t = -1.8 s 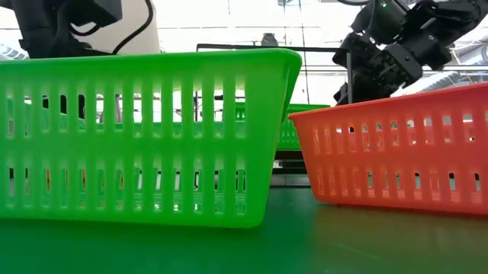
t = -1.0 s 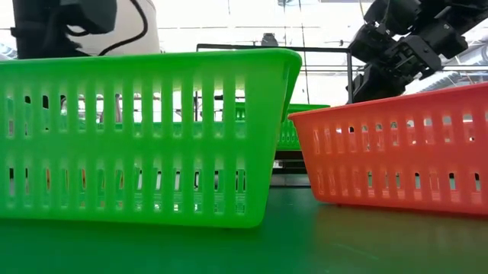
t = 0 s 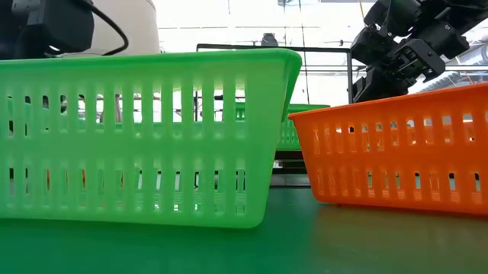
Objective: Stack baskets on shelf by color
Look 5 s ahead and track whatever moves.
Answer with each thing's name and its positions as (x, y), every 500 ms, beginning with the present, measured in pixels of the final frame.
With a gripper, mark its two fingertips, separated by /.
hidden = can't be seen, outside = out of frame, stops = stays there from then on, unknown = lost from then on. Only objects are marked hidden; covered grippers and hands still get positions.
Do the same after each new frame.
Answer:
red plastic basket: (80, 161) (127, 100) (173, 53) (215, 58) (243, 80) (248, 108) hidden hidden hidden hidden hidden
robot's left gripper: (48, 156)/(43, 160) (71, 134)/(70, 134) (164, 34)/(164, 34) (216, 33)/(216, 34) (228, 86)/(228, 86) (238, 108)/(238, 108) (240, 110)/(240, 111) (238, 117)/(238, 117) (240, 119)/(240, 120) (241, 117)/(242, 119) (228, 92)/(230, 92)
robot's right gripper: (351, 109)/(351, 109) (351, 109)/(351, 109) (350, 107)/(350, 107) (352, 106)/(352, 106) (353, 97)/(353, 97) (355, 99)/(355, 99) (355, 99)/(355, 99) (355, 99)/(355, 99) (355, 99)/(355, 99) (355, 99)/(355, 99) (332, 101)/(332, 101)

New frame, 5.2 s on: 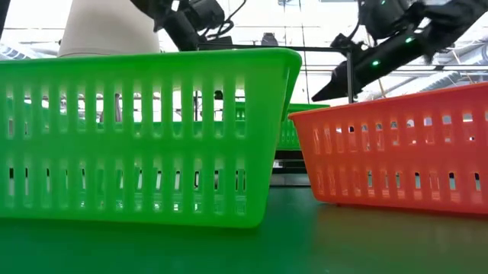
robot's left gripper: (225, 98)/(228, 98) (219, 116)/(223, 117) (211, 119)/(214, 120) (202, 127)/(205, 129) (204, 134)/(207, 138) (203, 136)/(206, 139) (199, 134)/(201, 137) (189, 103)/(190, 102) (195, 95)/(195, 94) (198, 92)/(199, 91) (200, 91)/(200, 91)
robot's right gripper: (317, 96)/(317, 96) (301, 115)/(301, 115) (292, 127)/(292, 127) (291, 128)/(291, 128) (298, 139)/(298, 139) (300, 120)/(300, 120) (308, 120)/(308, 120) (319, 126)/(319, 126) (319, 120)/(319, 120) (316, 116)/(316, 116) (343, 107)/(343, 107)

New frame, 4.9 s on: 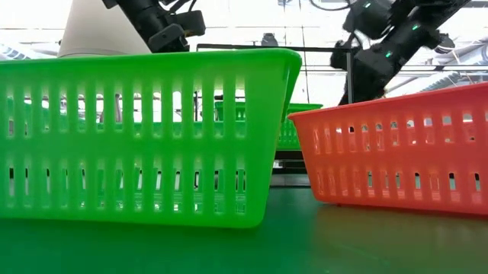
red plastic basket: (400, 151) (400, 151) (400, 151) (400, 151) (404, 151) (411, 66) hidden (303, 10) (257, 53) (250, 103) (255, 114)
robot's left gripper: (198, 92)/(199, 91) (201, 90)/(202, 89) (201, 90)/(202, 89) (201, 90)/(202, 89) (201, 90)/(202, 89) (200, 91)/(200, 91) (184, 92)/(182, 91) (183, 89)/(182, 88) (183, 89)/(183, 88) (185, 83)/(184, 80) (186, 79)/(184, 76)
robot's right gripper: (334, 117)/(334, 117) (385, 67)/(383, 72) (468, 39)/(443, 71) outside/(468, 115) outside/(480, 136) (474, 53)/(472, 56) outside outside (277, 45)/(277, 45) (265, 83)/(265, 83) (271, 96)/(271, 96)

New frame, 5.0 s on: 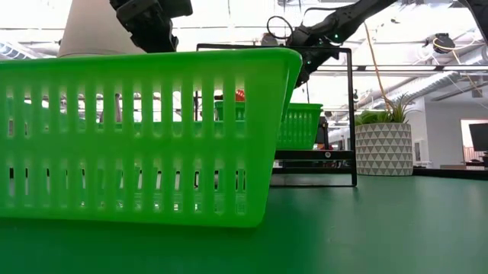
robot's right gripper: (271, 96)/(271, 96) (273, 101)/(273, 101) (275, 102)/(274, 103) (275, 108)/(275, 108) (276, 107)/(276, 107) (276, 115)/(276, 115) (277, 113)/(277, 113) (282, 114)/(282, 114) (279, 112)/(279, 113) (277, 111)/(277, 111) (278, 102)/(278, 103)

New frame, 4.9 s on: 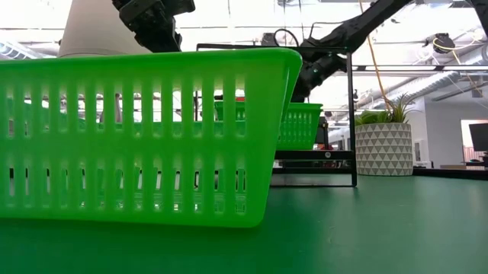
robot's left gripper: (191, 76)/(189, 73) (191, 76)/(190, 73) (191, 75)/(189, 72) (191, 75)/(189, 72) (194, 73)/(193, 69) (200, 69)/(198, 65) (203, 66)/(201, 62) (200, 63)/(198, 59) (157, 37)/(140, 25) (15, 55)/outside (44, 114)/outside
robot's right gripper: (277, 103)/(277, 103) (279, 109)/(279, 109) (279, 111)/(279, 113) (282, 114)/(283, 117) (300, 115)/(301, 115) (298, 125)/(298, 125) (291, 126)/(291, 126) (304, 102)/(304, 102) (324, 55)/(324, 55) (333, 48)/(333, 49) (340, 49)/(339, 49)

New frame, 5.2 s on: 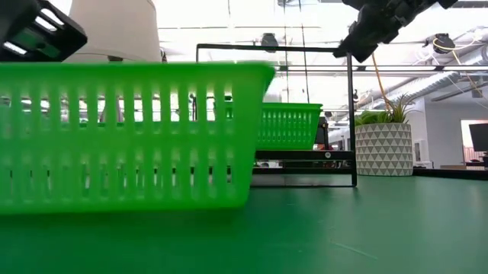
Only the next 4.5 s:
green plastic basket: (127, 136) (143, 102) (210, 4) (235, 13) (258, 48) (264, 78) (261, 92) (261, 102) (263, 112) (265, 120)
robot's left gripper: outside (1, 57)/outside outside outside (223, 28)/(223, 28) (229, 65)/(229, 65) (226, 72)/(226, 72) (228, 70)/(228, 70) (226, 40)/(227, 37) (183, 48)/(182, 44)
robot's right gripper: (339, 51)/(338, 51) (329, 34)/(329, 34) (329, 35)/(328, 35) (330, 46)/(330, 46) (334, 54)/(334, 54) (334, 56)/(334, 56) (334, 56)/(334, 56) (335, 56)/(334, 56) (338, 60)/(338, 60) (374, 37)/(374, 37)

